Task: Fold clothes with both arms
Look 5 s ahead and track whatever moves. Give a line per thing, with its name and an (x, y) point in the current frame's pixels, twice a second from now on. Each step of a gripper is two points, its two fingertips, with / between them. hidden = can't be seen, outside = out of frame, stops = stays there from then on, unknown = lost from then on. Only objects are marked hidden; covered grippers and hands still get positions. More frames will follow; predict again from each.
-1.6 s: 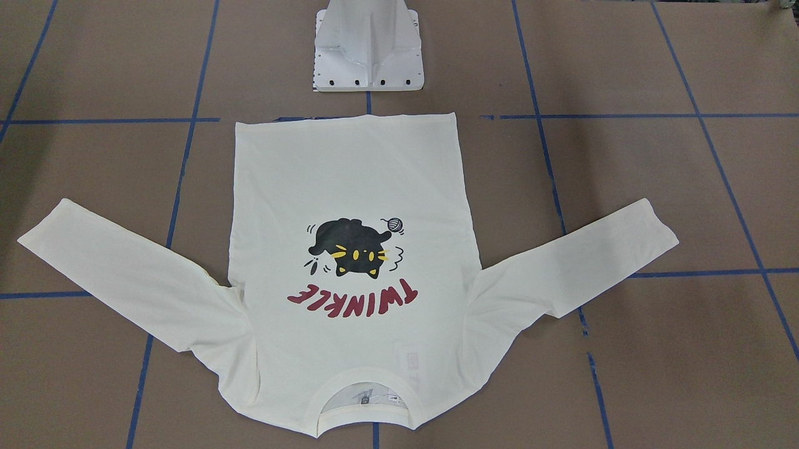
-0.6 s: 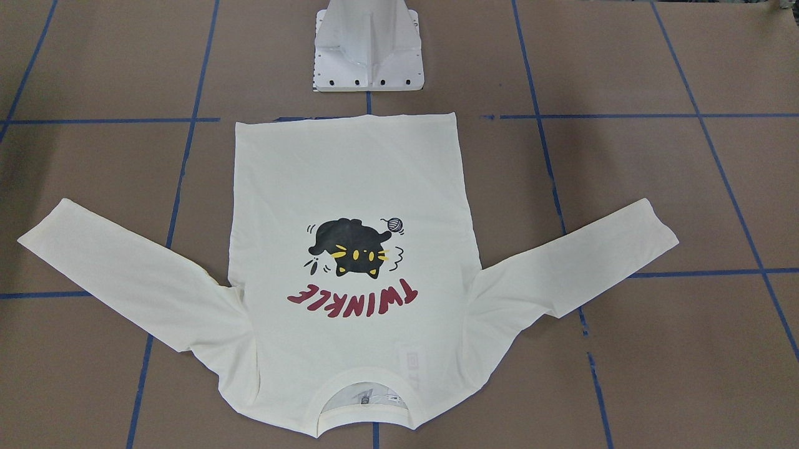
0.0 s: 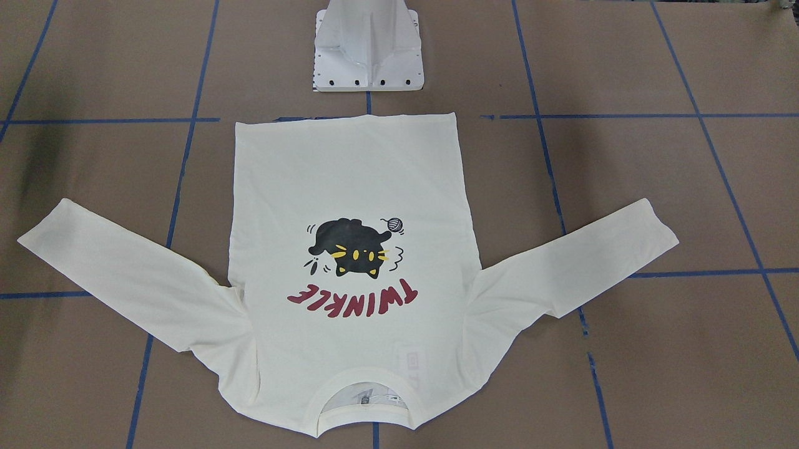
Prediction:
white long-sleeved cat-print shirt: (353, 279) (353, 279) (353, 279) (353, 279) (353, 279) (354, 279) (355, 279) (360, 279) (369, 279) (376, 278) (381, 277)
robot's right gripper: outside (65, 216)/(20, 223) (65, 224)/(21, 228) (62, 225)/(18, 228) (62, 227)/(32, 229) (59, 228)/(53, 228) (66, 226)/(65, 226) (108, 251)/(107, 251) (199, 308)/(198, 308) (389, 291)/(387, 292) (452, 287)/(451, 288)

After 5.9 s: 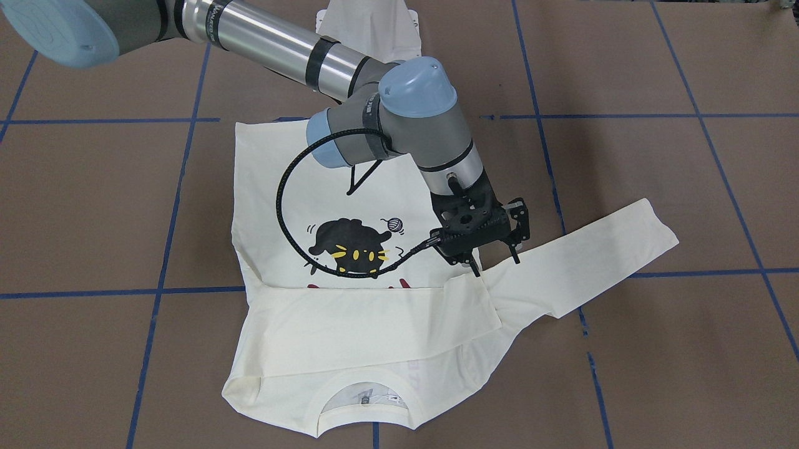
robot's left gripper: outside outside (779, 204)/(737, 201) (708, 199)/(669, 204) (692, 217)/(656, 225) (692, 224)/(656, 232) (678, 221)/(643, 229) (671, 223)/(644, 229) (655, 227)/(652, 228) (640, 221)/(640, 221) (593, 234)/(592, 235)
robot's right gripper: (513, 263)/(481, 274) (505, 259)/(450, 270) (357, 263)/(301, 265) (195, 241)/(135, 246) (131, 227)/(70, 235) (126, 224)/(65, 231) (125, 224)/(64, 231) (125, 224)/(64, 231) (124, 224)/(63, 231) (121, 225)/(60, 232) (84, 223)/(22, 229)

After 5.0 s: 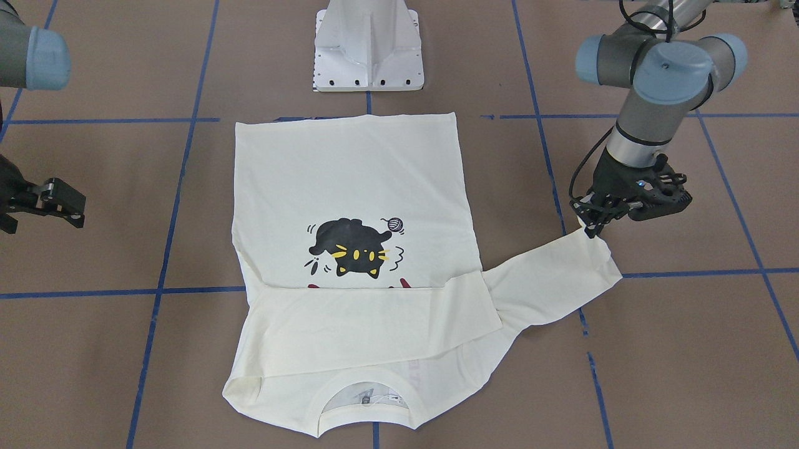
white long-sleeved cat-print shirt: (377, 279) (367, 279) (360, 278) stops
robot's left gripper: (592, 235)/(591, 235) (498, 247)/(497, 247) (325, 306)/(324, 306) (285, 305)/(283, 306) (276, 289)/(235, 292) (324, 262)/(273, 261) (414, 218)/(367, 212) (490, 169)/(444, 159) (498, 163)/(451, 152) stops
robot's right gripper: (82, 223)/(21, 229) (36, 215)/outside (33, 214)/outside (35, 214)/outside (36, 215)/outside (53, 212)/outside (157, 194)/(108, 194) (245, 147)/(204, 145) (267, 129)/(229, 126) (262, 135)/(225, 131) (256, 140)/(225, 136)

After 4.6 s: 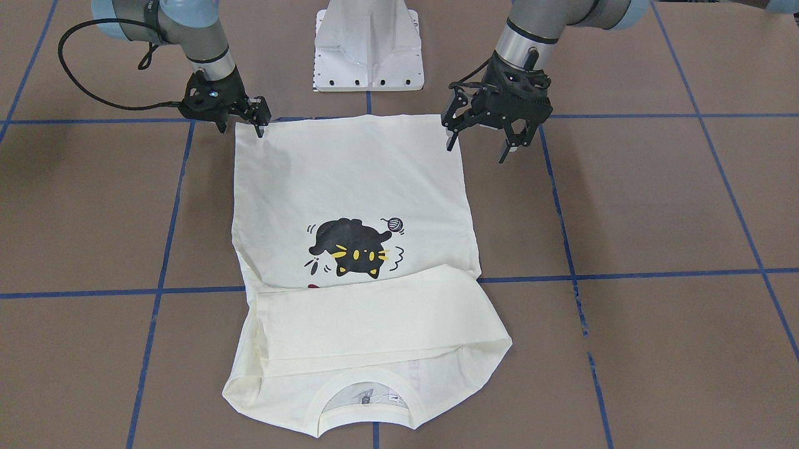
robot's left gripper: (497, 162)/(450, 150) (497, 160)/(450, 148) (497, 160)/(451, 148) (498, 160)/(451, 148) (498, 160)/(451, 148) (499, 161)/(453, 150) (487, 140)/(447, 138) (466, 113)/(434, 118) (471, 119)/(442, 125) (470, 119)/(446, 125) (464, 117)/(444, 122)
robot's right gripper: (261, 136)/(225, 132) (255, 140)/(226, 136) (254, 137)/(230, 133) (252, 134)/(228, 131) (246, 133)/(237, 132) (246, 128)/(245, 128) (251, 119)/(250, 119) stops

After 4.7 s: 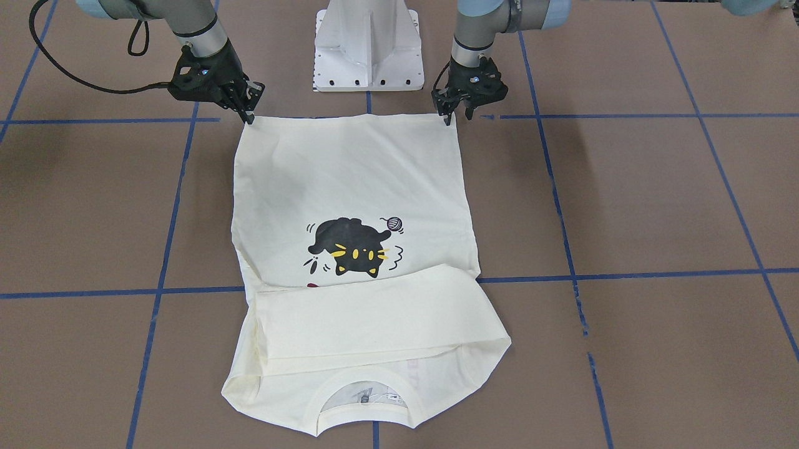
white long-sleeved cat-print shirt: (358, 277) (358, 277) (358, 276) (358, 274) (359, 241) (359, 183) (363, 185) (368, 197) (370, 208) (371, 220) (372, 231)
robot's left gripper: (467, 118)/(447, 123) (461, 116)/(442, 120) (454, 116)/(447, 118) (450, 114)/(450, 114) (446, 69)/(446, 69) (432, 6)/(431, 6) (443, 13)/(442, 13) (462, 41)/(462, 41) (486, 119)/(486, 119) (519, 187)/(518, 187) (528, 211)/(527, 211)
robot's right gripper: (251, 123)/(250, 123) (250, 123)/(249, 123) (249, 124)/(248, 124) (247, 122)/(246, 122) (252, 91)/(251, 91) (239, 28)/(238, 28) (242, 29)/(241, 29) (232, 96)/(231, 96) (228, 172)/(227, 172) (221, 238)/(220, 237) (223, 259)/(223, 258)

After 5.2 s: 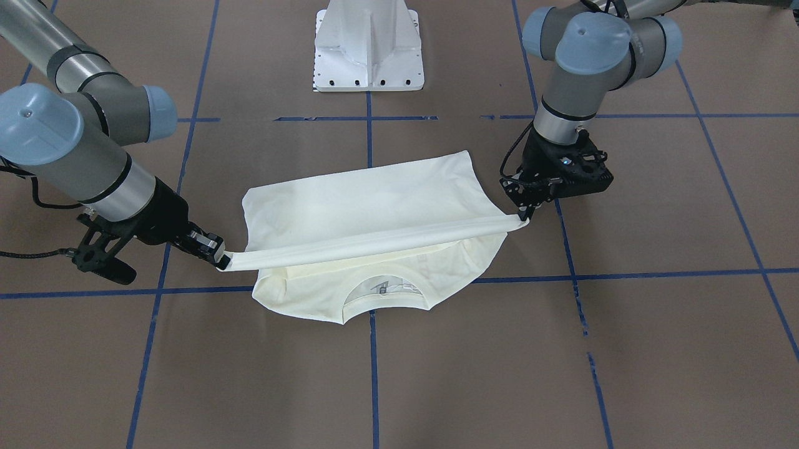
white long-sleeved cat-print shirt: (372, 234) (371, 235) (370, 236) (370, 237) (370, 237) (370, 237) (360, 228) (343, 212) (326, 196) (317, 185) (312, 178)
robot's left gripper: (523, 217)/(522, 217) (493, 220)/(492, 220) (492, 219)/(488, 220) (523, 211)/(484, 219) (533, 198)/(490, 205) (530, 194)/(487, 200) (530, 194)/(487, 200) (530, 195)/(488, 202) (529, 195)/(486, 201) (524, 192)/(481, 198) (487, 169)/(448, 177)
robot's right gripper: (226, 264)/(225, 264) (252, 263)/(251, 262) (262, 267)/(245, 262) (271, 255)/(232, 246) (273, 205)/(235, 200) (273, 196)/(236, 192) (272, 203)/(239, 199) (258, 202)/(255, 202) (237, 139)/(236, 139) (245, 76)/(243, 76) (257, 73)/(235, 73)

